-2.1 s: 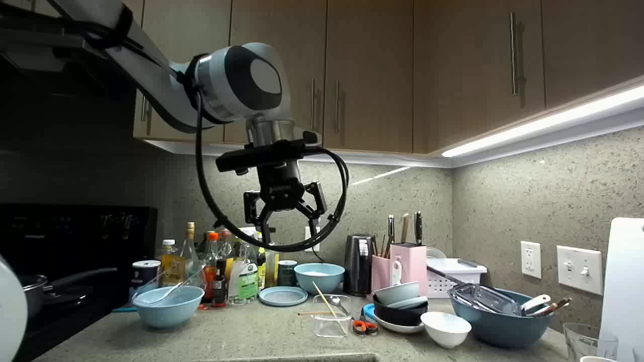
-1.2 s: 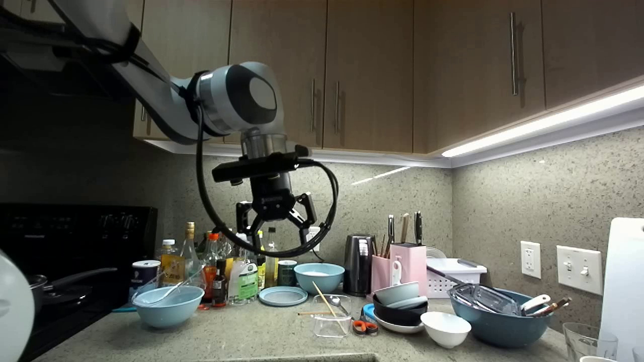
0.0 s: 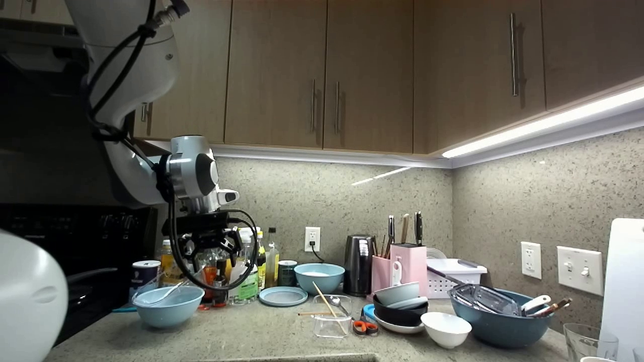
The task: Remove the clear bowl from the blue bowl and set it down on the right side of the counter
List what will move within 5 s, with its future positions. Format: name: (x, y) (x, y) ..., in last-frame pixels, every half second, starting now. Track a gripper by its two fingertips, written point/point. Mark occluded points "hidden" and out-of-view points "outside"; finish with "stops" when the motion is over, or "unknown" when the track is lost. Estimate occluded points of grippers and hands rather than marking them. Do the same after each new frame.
clear plastic container: (169, 290) (169, 290) (169, 290) (169, 290) (170, 290) (175, 289) (179, 281) (182, 263) (193, 244) (216, 227) (226, 224)
gripper: (232, 266)/(198, 271) (229, 266)/(198, 267) (213, 274)/(185, 272) (200, 281)/(172, 279) (208, 290)/(190, 289) (209, 287)/(205, 287) (204, 282)/(202, 282) (201, 262)/(199, 262) (218, 228)/(216, 229) (251, 212)/(249, 212) (247, 217)/(245, 217)

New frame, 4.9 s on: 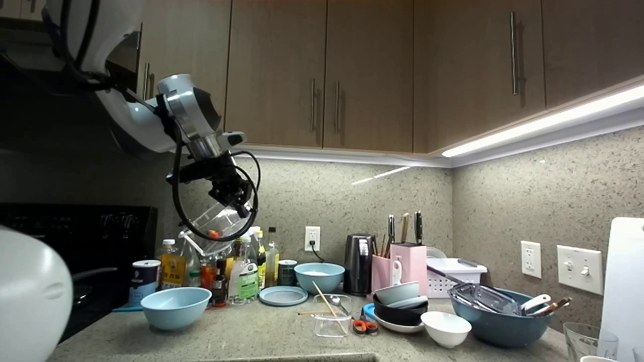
clear plastic container: (216, 227) (254, 214) (317, 209) (347, 218) (352, 228) (400, 259) (427, 285) (432, 300) (459, 324) (477, 343) (480, 353)
gripper: (246, 216)/(244, 217) (276, 210)/(275, 210) (344, 203)/(342, 203) (375, 213)/(373, 212) (384, 225)/(382, 224) (446, 257)/(442, 256) (469, 278)/(466, 276) (473, 308)/(469, 306) (516, 345)/(512, 343) (523, 349)/(520, 347) outside

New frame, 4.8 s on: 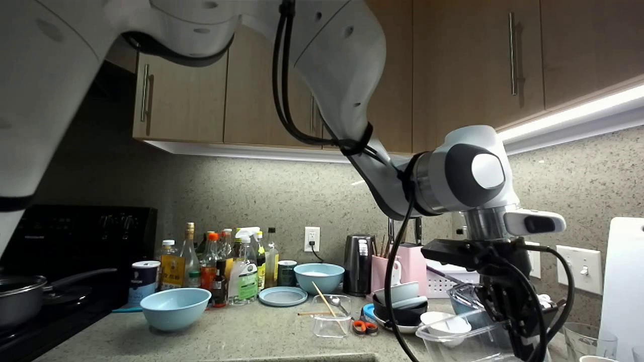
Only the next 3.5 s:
gripper: (528, 359)/(524, 357) outside outside outside outside/(544, 356) (509, 296)/(477, 296) (432, 302)/(407, 307) (424, 304)/(400, 309)

